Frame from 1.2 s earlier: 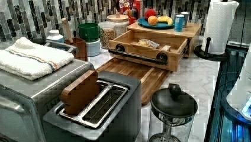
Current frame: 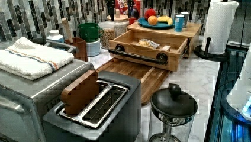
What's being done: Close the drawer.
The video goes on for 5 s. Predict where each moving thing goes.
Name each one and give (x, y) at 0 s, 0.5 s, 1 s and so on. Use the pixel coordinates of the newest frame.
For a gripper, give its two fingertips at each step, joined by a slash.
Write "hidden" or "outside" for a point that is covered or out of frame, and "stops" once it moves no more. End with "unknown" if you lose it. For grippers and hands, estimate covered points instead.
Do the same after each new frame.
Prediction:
wooden drawer with black handle: (149, 49) (149, 49) (149, 49) (149, 49) (149, 49) (151, 48) (154, 45) (159, 40) (162, 38) stops
black robot gripper: (113, 20)/(130, 18) (112, 35)/(125, 32) (114, 52)/(120, 50) (120, 64)/(122, 64) (128, 66)/(129, 65) (135, 61)/(137, 60) (140, 56)/(142, 56) (146, 51)/(147, 51) (149, 48)/(150, 48) stops

